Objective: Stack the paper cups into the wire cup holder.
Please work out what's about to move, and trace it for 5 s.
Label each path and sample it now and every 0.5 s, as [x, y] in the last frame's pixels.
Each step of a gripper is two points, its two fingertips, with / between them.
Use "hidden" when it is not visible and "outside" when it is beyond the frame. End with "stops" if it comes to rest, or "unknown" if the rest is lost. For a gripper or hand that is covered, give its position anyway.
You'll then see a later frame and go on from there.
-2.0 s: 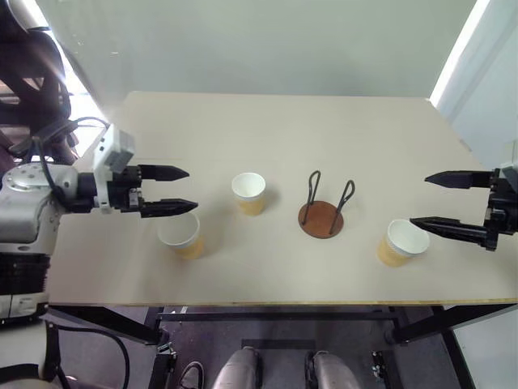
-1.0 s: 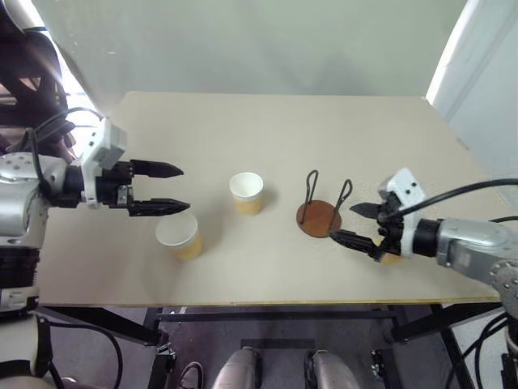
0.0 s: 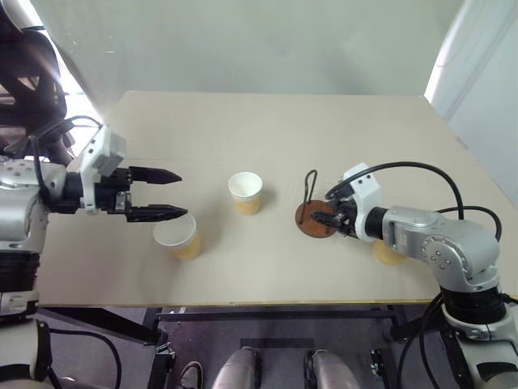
wire cup holder with wooden base: [322, 208] [314, 216] [289, 248] stops
yellow and white paper cup: [401, 242] [401, 242] [399, 241] [399, 241] [399, 241] [399, 241] [399, 241] [399, 241] [399, 242] [393, 229] [358, 174]
left gripper: [182, 179]/[188, 211] [182, 178]/[188, 211] [182, 177]/[188, 209] [183, 176]/[188, 208] [185, 174]/[189, 207] [188, 171]/[191, 207] [193, 172]/[194, 209] [196, 173]/[195, 211] [193, 166]/[191, 205] [176, 146]/[173, 184] [171, 175]/[170, 210]
right gripper: [327, 203]/[310, 215] [315, 214]/[311, 219] [293, 247]/[291, 253] [295, 243]/[293, 263] [299, 237]/[295, 275] [342, 234]/[338, 276] [376, 234]/[371, 275] [391, 235]/[386, 276] [394, 247]/[386, 263] [394, 234]/[383, 246] [370, 179]/[348, 196]

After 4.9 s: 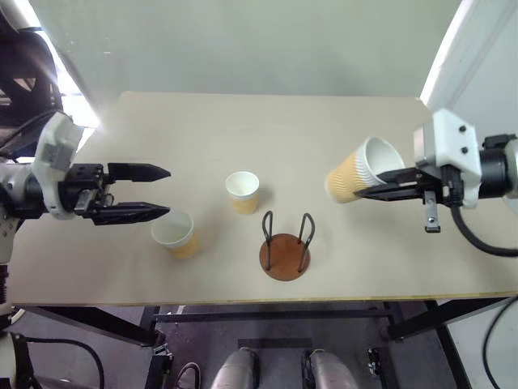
yellow and white paper cup: [363, 170] [335, 189] [307, 208] [293, 223] [291, 238] [290, 241] [289, 242] [288, 242] [289, 242] [292, 242] [293, 243]
yellow and white paper cup: [174, 236] [174, 236] [174, 236] [174, 236] [174, 236] [174, 236] [174, 236] [172, 236] [174, 230] [199, 202] [247, 163]
left gripper: [171, 174]/[170, 209] [173, 178]/[172, 213] [175, 182]/[175, 218] [172, 186]/[171, 222] [161, 190]/[161, 228] [162, 202]/[158, 240] [166, 216]/[156, 254] [168, 230]/[157, 264] [173, 234]/[174, 253] [188, 199]/[202, 219] [233, 158]/[247, 184]
right gripper: [376, 176]/[353, 193] [346, 193]/[327, 210] [316, 210]/[301, 228] [307, 210]/[297, 232] [317, 185]/[317, 221] [343, 175]/[347, 223] [374, 170]/[380, 229] [391, 167]/[398, 232] [395, 173]/[398, 235] [421, 179]/[413, 233] [443, 166]/[434, 230]

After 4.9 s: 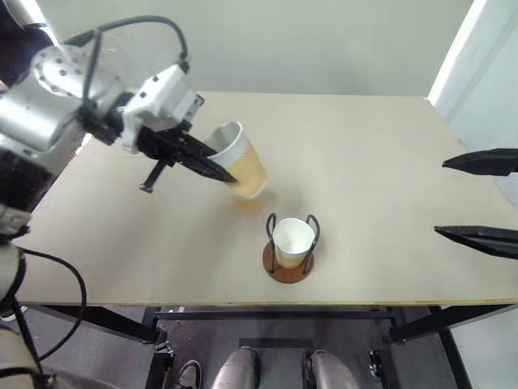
wire cup holder with wooden base: [290, 250] [295, 255] [301, 259] stops
yellow and white paper cup: [292, 242] [298, 247] [305, 250] stops
yellow and white paper cup: [236, 160] [292, 173] [299, 206] [300, 213] [302, 221] [304, 227] [306, 237] [306, 244] stops
yellow and white paper cup: [245, 193] [249, 195] [256, 197] [256, 197] [256, 197] [256, 197] [256, 197] [256, 197] [258, 197] [276, 180] [316, 135]
left gripper: [221, 155]/[237, 181] [279, 169]/[288, 195] [287, 202]/[291, 227] [290, 210]/[291, 234] [292, 219]/[292, 240] [294, 225]/[292, 246] [311, 222]/[285, 248] [290, 193]/[264, 224] [270, 187]/[255, 217] [280, 180]/[273, 206] [308, 133]/[311, 156]
right gripper: [442, 165]/[434, 229] [448, 171]/[433, 237] [457, 176]/[439, 244] [457, 180]/[437, 247] [457, 185]/[434, 251] [456, 188]/[431, 253] [455, 188]/[429, 253] [454, 184]/[428, 250] [454, 178]/[431, 245] [459, 176]/[435, 243] [467, 174]/[442, 241]

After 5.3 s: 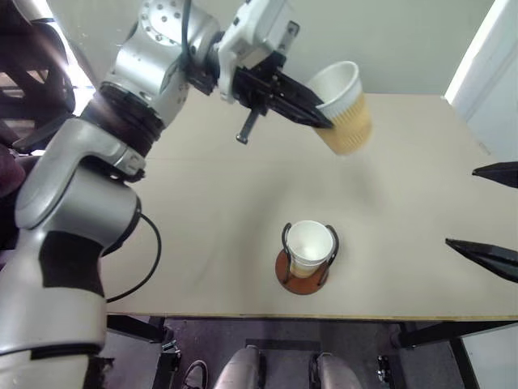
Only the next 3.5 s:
yellow and white paper cup: [340, 109] [328, 184] [308, 208] [309, 216] [307, 226] [308, 232] [306, 237] [304, 242]
left gripper: [325, 105]/[334, 126] [317, 178]/[320, 198] [299, 210]/[297, 223] [299, 218]/[296, 231] [298, 226]/[293, 240] [285, 218]/[277, 234] [237, 191]/[234, 212] [189, 164]/[191, 190]
right gripper: [472, 172]/[445, 241] [479, 174]/[451, 243] [479, 177]/[450, 245] [478, 179]/[448, 247] [477, 180]/[447, 247] [475, 180]/[446, 243] [472, 182]/[446, 234] [469, 184]/[447, 224]

